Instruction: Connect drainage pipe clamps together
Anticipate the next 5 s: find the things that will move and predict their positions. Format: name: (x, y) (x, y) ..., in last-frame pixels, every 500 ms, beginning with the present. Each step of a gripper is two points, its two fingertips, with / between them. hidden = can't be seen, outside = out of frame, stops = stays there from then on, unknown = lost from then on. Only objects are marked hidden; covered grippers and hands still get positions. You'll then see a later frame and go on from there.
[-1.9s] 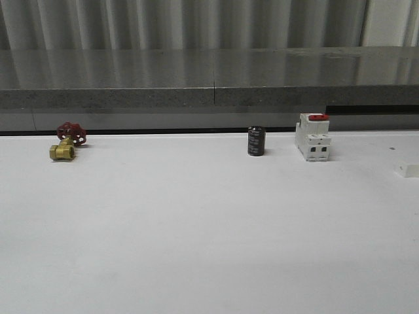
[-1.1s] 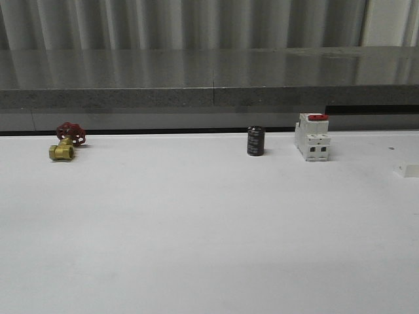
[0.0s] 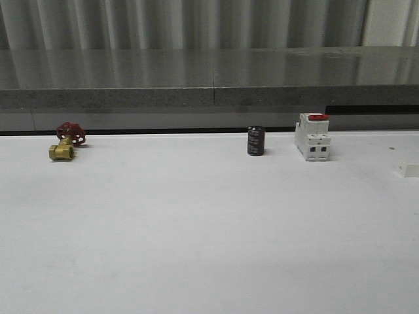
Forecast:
white half-ring pipe clamp: hidden hidden hidden hidden hidden hidden hidden hidden (136, 195) (136, 200) (135, 206)
robot's left gripper: outside outside outside outside outside outside outside (102, 192)/(114, 191) (112, 202)/(123, 201) (108, 207)/(126, 206) (98, 178)/(141, 175)

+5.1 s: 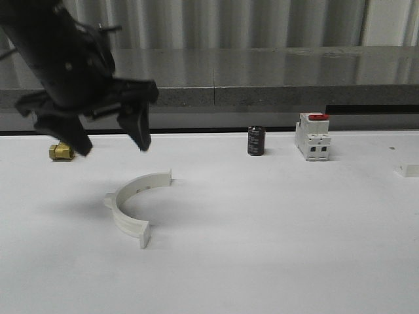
white half-ring pipe clamp: hidden hidden hidden hidden hidden hidden hidden hidden (404, 161) (344, 150) (244, 163)
robot's left gripper: (96, 142)/(139, 139) outside outside outside stops
robot's right gripper: outside outside outside outside outside outside outside outside outside (351, 144)/(367, 145) (252, 168)/(268, 169)

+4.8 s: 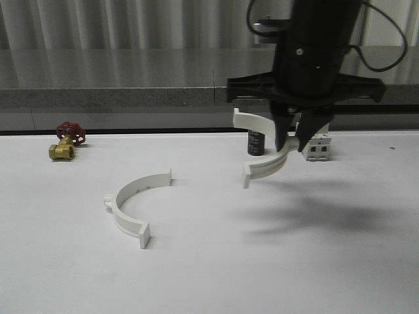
white half-ring pipe clamp: (267, 147) (208, 187) (199, 193) (191, 199) (185, 204) stops
robot's right gripper: (280, 147)/(296, 148) (224, 187)/(239, 188) (210, 200)/(225, 202) (202, 205)/(217, 207) (194, 204)/(219, 208) (192, 169)/(228, 171) (368, 53)/(414, 54) outside outside outside outside

